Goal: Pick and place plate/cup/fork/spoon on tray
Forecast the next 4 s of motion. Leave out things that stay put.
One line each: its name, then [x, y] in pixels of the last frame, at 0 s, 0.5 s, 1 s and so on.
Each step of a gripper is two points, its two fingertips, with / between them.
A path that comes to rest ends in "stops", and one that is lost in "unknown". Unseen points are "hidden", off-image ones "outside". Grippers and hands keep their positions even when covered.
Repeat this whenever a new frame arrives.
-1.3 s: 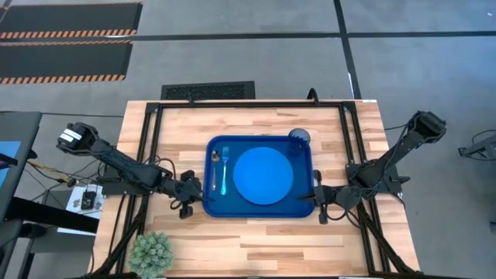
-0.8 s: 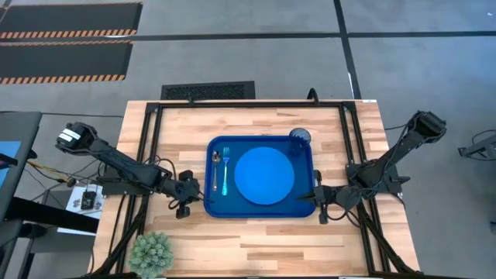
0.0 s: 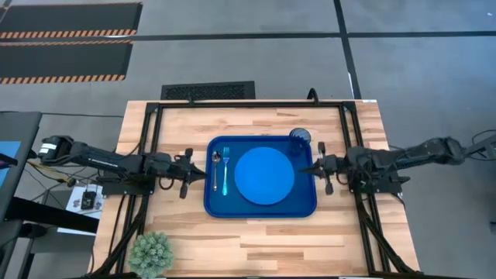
robot's left gripper: [209, 176]/[209, 176] [203, 165]/[203, 165] [194, 158]/[194, 158] stops
robot's right gripper: [300, 171]/[300, 171] [307, 162]/[307, 162] [310, 160]/[310, 160] [309, 157]/[309, 155] stops

